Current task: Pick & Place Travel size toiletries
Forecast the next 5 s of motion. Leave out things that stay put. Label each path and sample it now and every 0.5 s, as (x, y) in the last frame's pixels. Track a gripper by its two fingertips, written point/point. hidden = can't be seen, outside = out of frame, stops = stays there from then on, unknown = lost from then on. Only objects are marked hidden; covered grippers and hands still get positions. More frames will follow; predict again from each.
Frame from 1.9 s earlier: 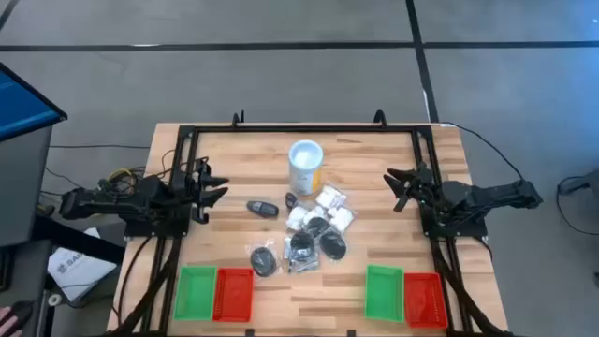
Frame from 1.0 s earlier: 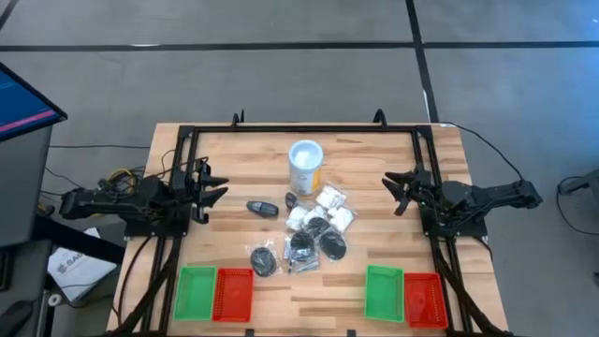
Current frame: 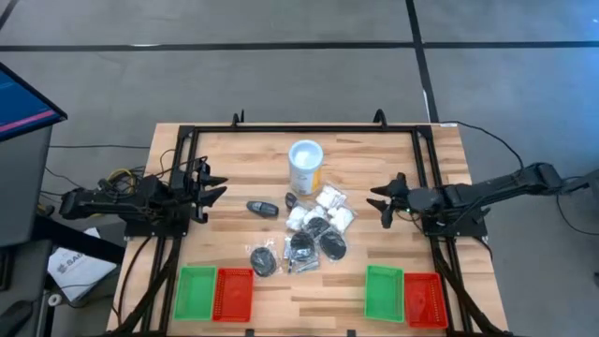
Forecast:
white item in clear packet: (343, 218) (343, 218) (342, 219) (340, 221) (339, 223) (339, 224) (337, 226) (331, 222) (330, 207) (324, 201) (312, 206)
black oval item in clear packet: (317, 229) (317, 229) (317, 229) (317, 231) (316, 233) (315, 234) (315, 237) (312, 242) stops
robot's left gripper: (229, 180)/(229, 187) (229, 180)/(229, 187) (228, 180)/(228, 187) (228, 180)/(228, 187) (228, 180)/(228, 187) (228, 180)/(228, 187) (228, 180)/(228, 187) (228, 180)/(228, 187) (228, 180)/(228, 187) (235, 183)/(234, 189) (255, 191)/(254, 198)
robot's right gripper: (365, 199)/(369, 190) (358, 202)/(365, 193) (351, 208)/(356, 199) (347, 211)/(352, 203) (346, 217)/(349, 210) (349, 219)/(350, 215) (346, 219)/(346, 219) (340, 213)/(340, 213) (341, 206)/(341, 206) (339, 202)/(339, 202) (323, 206)/(323, 206)

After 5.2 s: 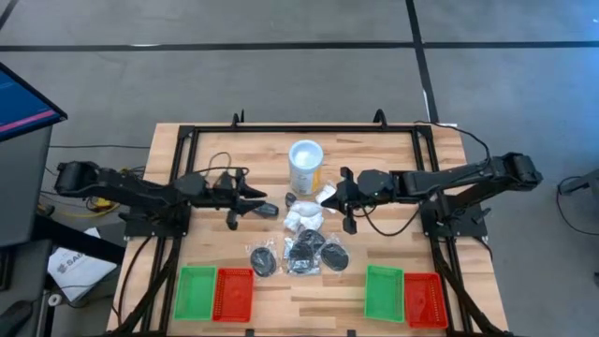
white item in clear packet: (306, 209) (304, 209) (304, 209) (304, 206) (303, 208) (295, 219) (268, 245) (245, 270) (230, 279) (208, 275) (196, 274)
robot's left gripper: (268, 196)/(267, 202) (287, 198)/(286, 208) (296, 200)/(295, 213) (300, 201)/(300, 209) (299, 201)/(299, 201) (290, 209)/(290, 209) (262, 237)/(262, 237) (244, 262)/(244, 262) (230, 274)/(230, 274) (208, 268)/(208, 268) (200, 267)/(200, 267)

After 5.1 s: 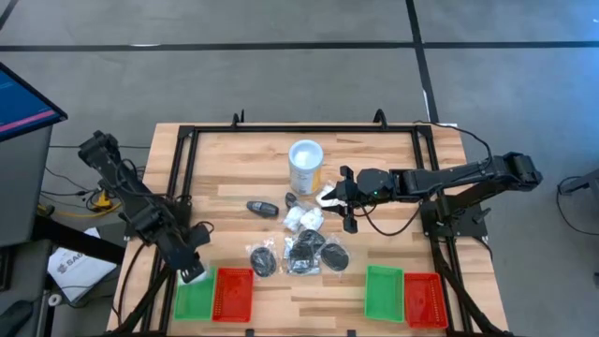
robot's left gripper: (199, 267)/(199, 267) (199, 267)/(199, 267) (203, 265)/(203, 265) (202, 265)/(203, 268) (202, 263)/(204, 269) (226, 232)/(228, 239) (247, 209)/(250, 221) (254, 197)/(258, 212) (259, 198)/(261, 214) (261, 202)/(261, 217) (259, 206)/(260, 219)

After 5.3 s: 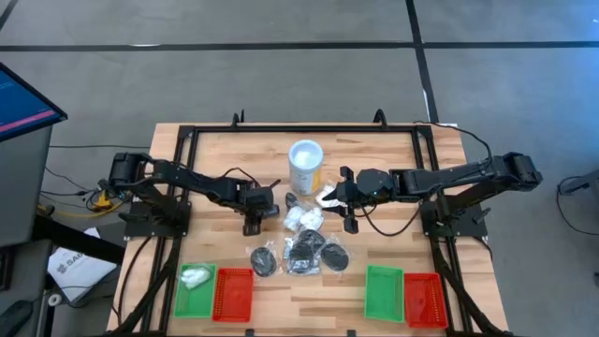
dark roll-on deodorant bottle: (264, 210) (264, 205) (271, 204) (292, 203) (308, 198) (312, 197) stops
robot's left gripper: (259, 207)/(259, 217) (259, 203)/(261, 214) (274, 202)/(275, 213) (294, 200)/(294, 212) (310, 196)/(311, 209) (316, 192)/(317, 205) (320, 191)/(320, 204) stops
robot's right gripper: (322, 209)/(321, 201) (322, 209)/(321, 201) (317, 207)/(317, 198) (313, 207)/(313, 192) (312, 206)/(312, 191) (311, 205)/(311, 189) (312, 206)/(311, 189) (311, 207)/(311, 188) (310, 205)/(310, 186) (303, 206)/(303, 188) (305, 204)/(305, 190)

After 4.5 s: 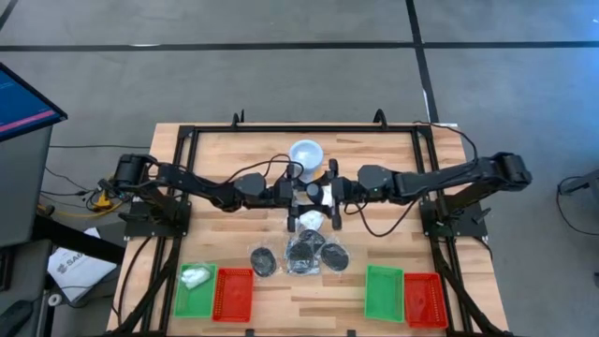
dark roll-on deodorant bottle: (314, 193) (315, 195) (315, 195) (318, 195) (326, 202) (342, 225) (360, 251) (381, 270) (399, 281) (410, 288) (416, 295)
robot's left gripper: (322, 190)/(323, 202) (322, 190)/(323, 203) (322, 187)/(323, 203) (317, 186)/(318, 204) (304, 193)/(304, 211) (302, 201)/(302, 219) (302, 208)/(301, 226) (301, 217)/(298, 236) (300, 224)/(297, 243) stops
robot's right gripper: (303, 206)/(303, 188) (305, 204)/(305, 190) (306, 205)/(305, 191) (309, 204)/(309, 190) (317, 212)/(317, 199) (334, 236)/(333, 224) (356, 265)/(355, 253) (376, 285)/(377, 273) (394, 291)/(397, 281) (406, 302)/(412, 293) (415, 305)/(422, 297)

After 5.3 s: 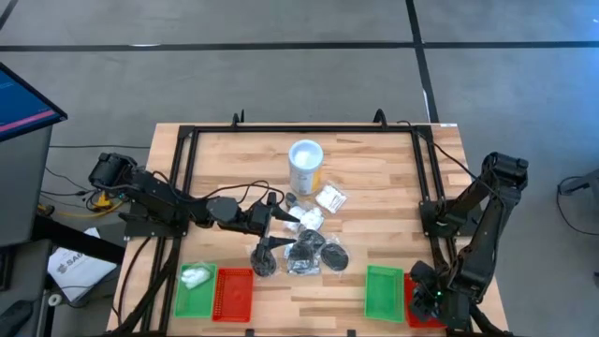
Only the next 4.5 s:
robot's right gripper: (415, 305)/(422, 296) (415, 303)/(423, 293) (415, 302)/(423, 293) (410, 300)/(416, 291) (389, 296)/(394, 285) (358, 277)/(361, 265) (344, 255)/(347, 244) (334, 243)/(337, 234) (332, 242)/(335, 233) (330, 245)/(333, 237)

